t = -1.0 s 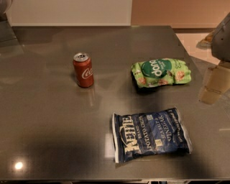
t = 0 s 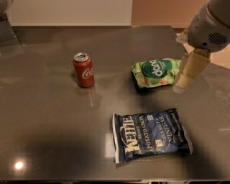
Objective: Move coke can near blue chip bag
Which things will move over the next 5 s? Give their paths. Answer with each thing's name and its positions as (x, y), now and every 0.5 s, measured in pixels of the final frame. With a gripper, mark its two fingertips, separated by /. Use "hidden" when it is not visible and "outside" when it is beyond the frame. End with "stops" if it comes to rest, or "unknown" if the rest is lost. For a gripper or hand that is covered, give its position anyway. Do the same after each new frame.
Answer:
red coke can: (83, 70) (83, 70) (83, 70) (83, 70) (83, 70) (83, 70) (83, 70) (83, 69) (83, 69) (89, 71) (98, 77)
robot gripper: (178, 89)/(178, 40) (150, 78)/(154, 36) (124, 74)/(132, 36) (107, 76)/(115, 38) (95, 77)/(103, 40) (86, 76)/(95, 41) (82, 75)/(90, 45) (81, 72)/(86, 50) (79, 70)/(83, 55) (86, 72)/(89, 55) (96, 78)/(98, 60)

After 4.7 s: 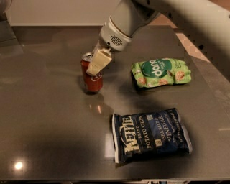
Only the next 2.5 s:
red coke can: (92, 72) (101, 80) (107, 87) (110, 94) stops
robot gripper: (89, 73)/(92, 56) (99, 81)/(101, 62) (105, 89)/(107, 69) (109, 97)/(110, 76) (110, 100)/(112, 78) (113, 110)/(116, 68)

